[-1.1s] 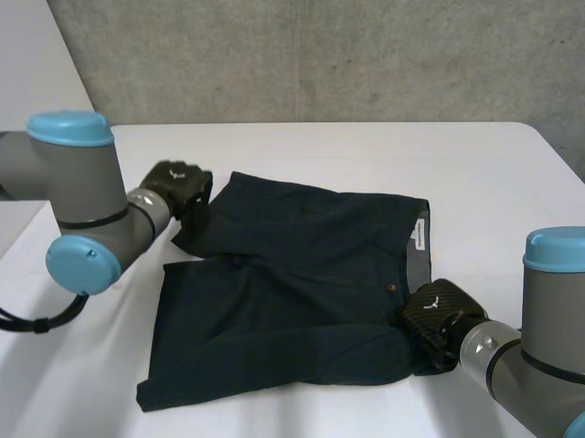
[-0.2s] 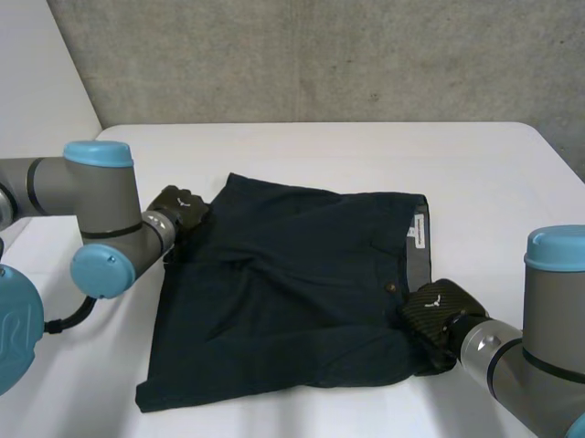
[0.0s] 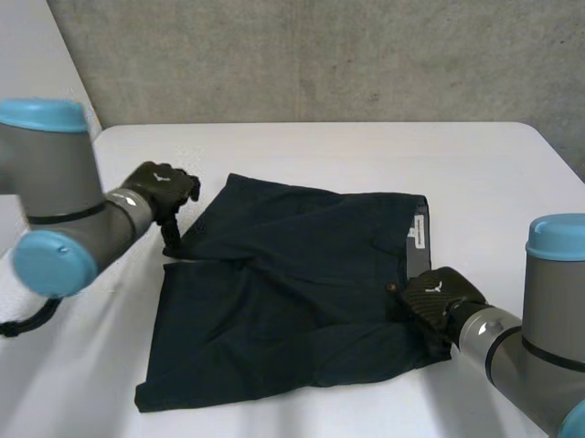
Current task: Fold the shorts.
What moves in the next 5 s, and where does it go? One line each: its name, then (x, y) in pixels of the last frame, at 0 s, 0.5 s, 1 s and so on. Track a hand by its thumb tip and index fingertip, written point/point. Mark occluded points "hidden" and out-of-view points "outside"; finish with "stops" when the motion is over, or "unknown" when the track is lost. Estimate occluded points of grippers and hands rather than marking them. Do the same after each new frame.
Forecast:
dark green shorts: (288, 288) (287, 285) (296, 304) (311, 316) (315, 281) (315, 275) (315, 275) (326, 283) (329, 293) (315, 302) (302, 311)
left robot hand: (174, 247)/(195, 200) (169, 374)/(187, 333) (162, 407)/(179, 382) (177, 354)/(195, 327) (215, 230)/(236, 199) (216, 249)/(242, 206) (203, 296)/(222, 259) (190, 287)/(213, 225) (193, 287)/(216, 212) (218, 322)/(231, 262) (243, 357)/(246, 312)
right robot hand: (423, 344)/(397, 309) (429, 326)/(403, 291) (454, 364)/(429, 332) (469, 364)/(447, 337) (448, 254)/(433, 216) (443, 254)/(428, 199) (446, 316)/(429, 278) (412, 300)/(383, 256) (382, 287)/(347, 235) (371, 307)/(343, 256) (360, 327)/(340, 276)

